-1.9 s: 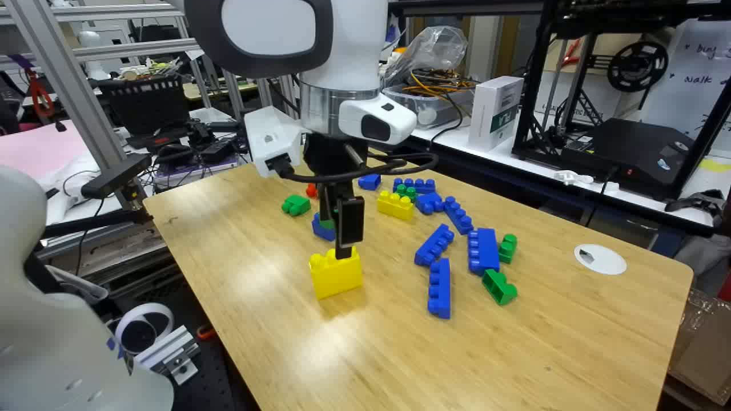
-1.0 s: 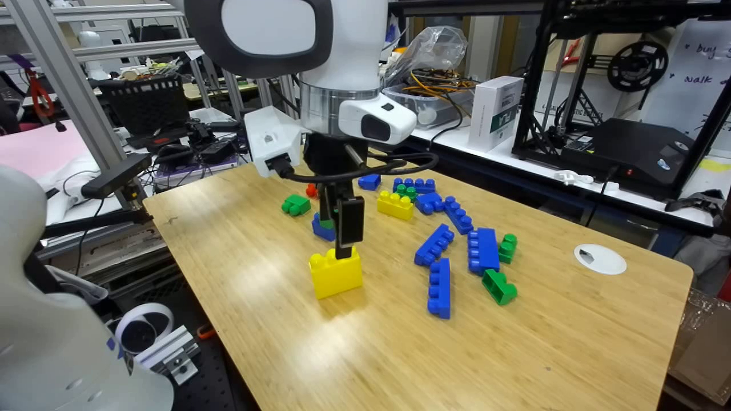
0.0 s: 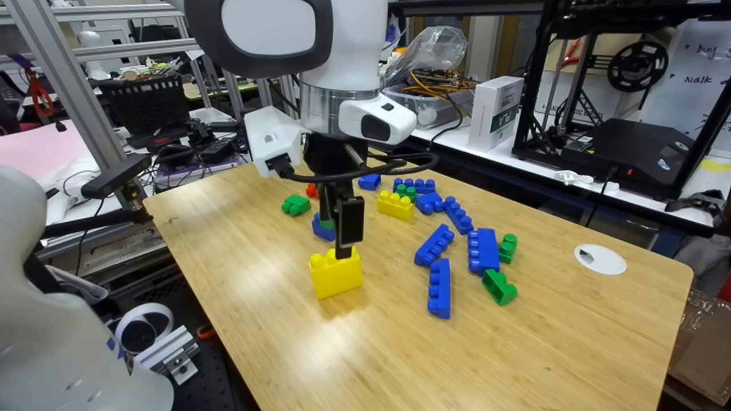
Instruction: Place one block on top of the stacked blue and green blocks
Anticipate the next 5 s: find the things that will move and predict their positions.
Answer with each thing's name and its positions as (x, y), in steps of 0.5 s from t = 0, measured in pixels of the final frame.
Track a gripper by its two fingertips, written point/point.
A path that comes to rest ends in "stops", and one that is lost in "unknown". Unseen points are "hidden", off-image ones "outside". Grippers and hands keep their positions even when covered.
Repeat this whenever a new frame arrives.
gripper: (345, 256)/(328, 222) (345, 256)/(328, 222) (345, 256)/(328, 222) (353, 242)/(333, 211) (369, 214)/(343, 191) (361, 197)/(336, 181) (341, 192)/(329, 186) (321, 191)/(320, 190) (315, 193)/(315, 193) (315, 198)/(314, 198) (314, 208)/(313, 207)

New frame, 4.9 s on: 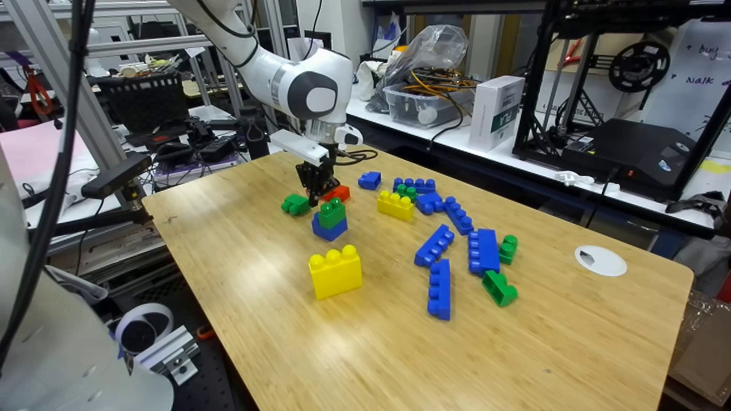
stacked blue and green blocks: (330, 220) (338, 229) (344, 233) (352, 238) (361, 243) stops
gripper: (314, 205)/(314, 205) (312, 227)/(311, 227) (324, 234)/(324, 234) (338, 232)/(338, 232) (350, 230)/(350, 230) (379, 161)/(378, 161) (408, 145)/(408, 145) (423, 151)/(423, 151) (434, 166)/(432, 165) (462, 181)/(441, 177) (480, 179)/(444, 174)

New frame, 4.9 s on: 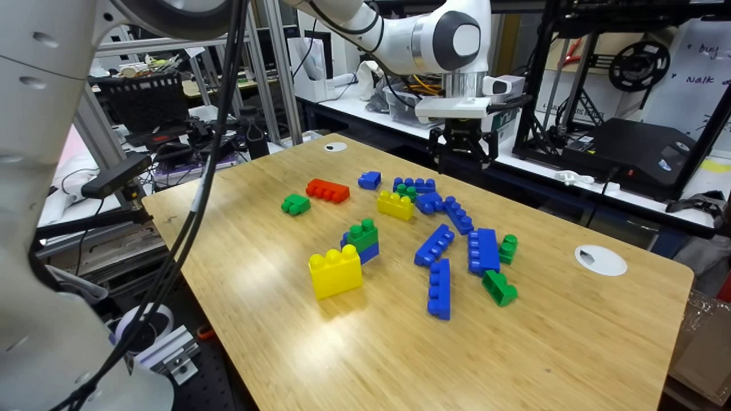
long blue block: (458, 215) (458, 215) (458, 215) (458, 215) (458, 215) (458, 215) (458, 215) (458, 215) (461, 216) (469, 207) (472, 191)
gripper: (480, 179)/(444, 175) (480, 179)/(444, 174) (476, 177)/(440, 173) (473, 186)/(437, 185) (475, 200)/(439, 201) (472, 207)/(437, 209) (474, 207)/(440, 211) (478, 212)/(445, 217) (480, 218)/(454, 222) (477, 216)/(465, 218) (480, 195)/(466, 196)

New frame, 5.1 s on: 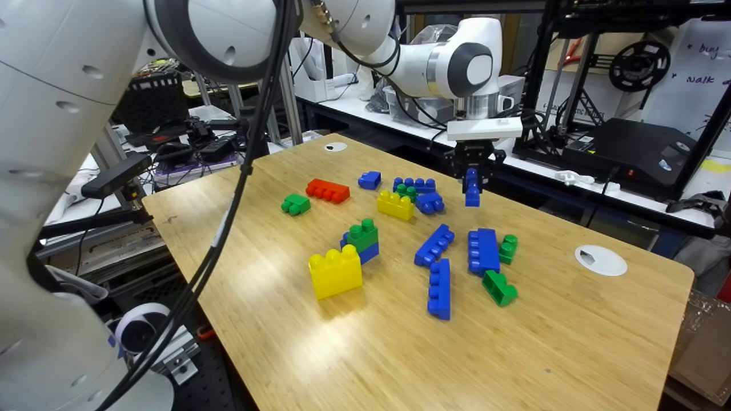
long blue block: (472, 187) (456, 190) (428, 209) (406, 213) (385, 216) (371, 217) (362, 218) stops
gripper: (479, 192)/(466, 193) (464, 195)/(451, 194) (434, 214)/(421, 210) (404, 223)/(392, 218) (387, 223)/(376, 218) (373, 221)/(362, 216) (364, 223)/(354, 217) (356, 227)/(346, 221) (354, 228)/(345, 222) (355, 227)/(346, 221) (360, 226)/(350, 221)

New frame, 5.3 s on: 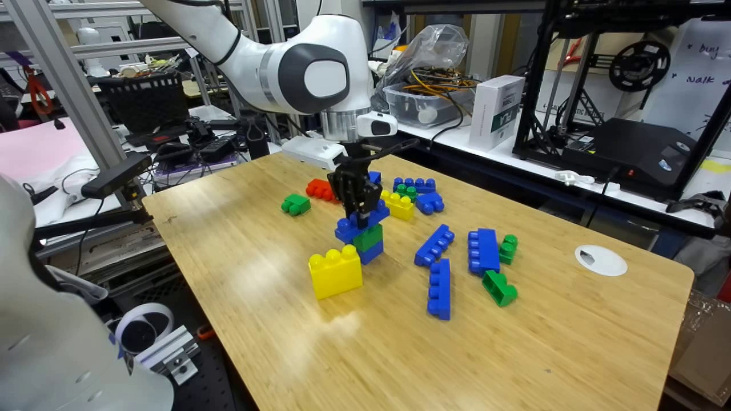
gripper: (363, 226)/(353, 221) (365, 226)/(354, 222) (366, 223)/(354, 219) (364, 224)/(353, 220) (364, 229)/(353, 225) (365, 229)/(354, 224) (366, 230)/(355, 226) (367, 230)/(356, 226) (370, 230)/(359, 225) (376, 235)/(353, 225) (388, 221)/(356, 211)

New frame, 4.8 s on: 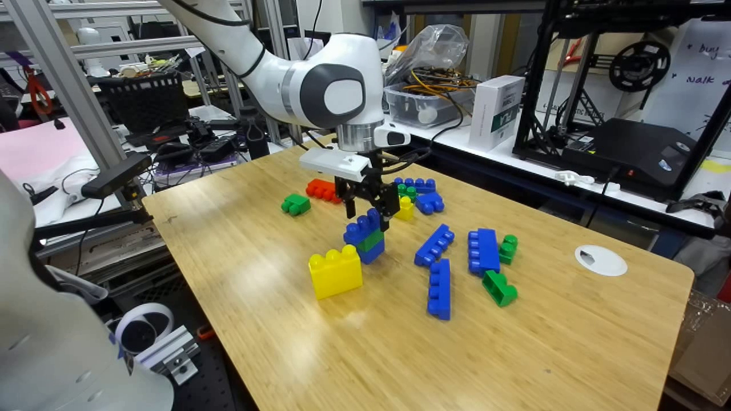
gripper: (384, 229)/(353, 218) (392, 207)/(363, 199) (387, 198)/(374, 195) (378, 202)/(378, 202) (375, 206)/(374, 206) (371, 211)/(371, 211) (371, 211)/(371, 211) (372, 212)/(372, 212) (377, 207)/(377, 207) (384, 181)/(384, 181) (388, 169)/(377, 168)

